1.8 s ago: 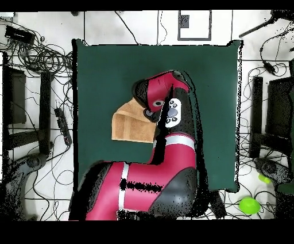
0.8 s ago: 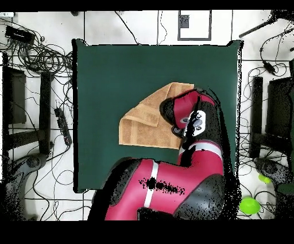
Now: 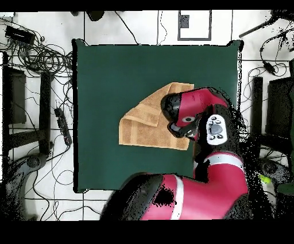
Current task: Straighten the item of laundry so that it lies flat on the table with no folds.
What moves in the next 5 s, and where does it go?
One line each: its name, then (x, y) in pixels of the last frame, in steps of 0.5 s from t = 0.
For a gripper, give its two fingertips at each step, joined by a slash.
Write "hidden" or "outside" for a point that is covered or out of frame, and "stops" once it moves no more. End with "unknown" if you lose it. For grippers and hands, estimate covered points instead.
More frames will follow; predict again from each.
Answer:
tan towel: (160, 120) (160, 120) (160, 120) (159, 120) (159, 119) (159, 118) (158, 118) (159, 118) (161, 118) (169, 116) (171, 115)
gripper: (193, 139)/(200, 143) (180, 122)/(188, 126) (183, 124)/(191, 126) (171, 127)/(179, 128) (164, 121)/(170, 122) (163, 120)/(168, 121) (160, 120)/(166, 120) (163, 118)/(171, 116) (195, 111)/(202, 105) (207, 106)/(214, 100) (192, 112)/(200, 107)

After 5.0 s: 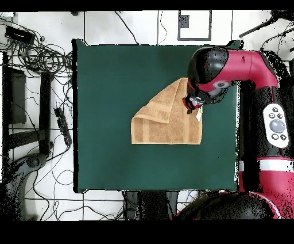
gripper: (192, 112)/(200, 107) (177, 105)/(184, 101) (173, 90)/(180, 86) (171, 88)/(179, 85) (165, 94)/(172, 91) (164, 97)/(170, 94) (164, 97)/(171, 94) (168, 95)/(175, 92) (175, 91)/(182, 88) (179, 90)/(186, 87) (175, 94)/(182, 91)

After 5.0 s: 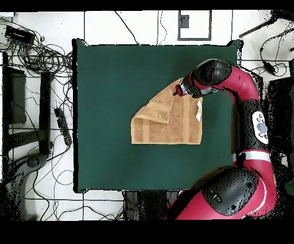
gripper: (175, 94)/(181, 91) (175, 93)/(182, 91) (175, 93)/(181, 90) (171, 91)/(177, 89) (170, 92)/(176, 90) (171, 95)/(178, 92) (171, 95)/(177, 92) (170, 94)/(177, 91) (169, 94)/(176, 91) (169, 93)/(175, 91) (166, 92)/(173, 89)

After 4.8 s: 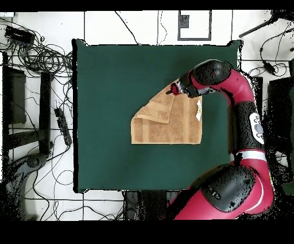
tan towel: (171, 115) (170, 115) (170, 115) (169, 115) (167, 115) (166, 116) (166, 116) (166, 116) (165, 117) (164, 116) (162, 114)
gripper: (167, 92)/(174, 90) (163, 91)/(169, 89) (158, 91)/(164, 89) (155, 91)/(161, 90) (149, 92)/(156, 90) (146, 92)/(152, 90) (146, 91)/(153, 90) (146, 92)/(154, 92) (147, 104)/(155, 105) (137, 101)/(145, 103) (128, 90)/(134, 93)

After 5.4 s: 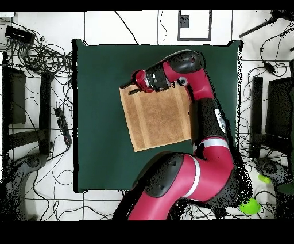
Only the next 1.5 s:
gripper: (124, 87)/(129, 91) (129, 103)/(136, 106) (148, 116)/(157, 116) (160, 97)/(170, 96)

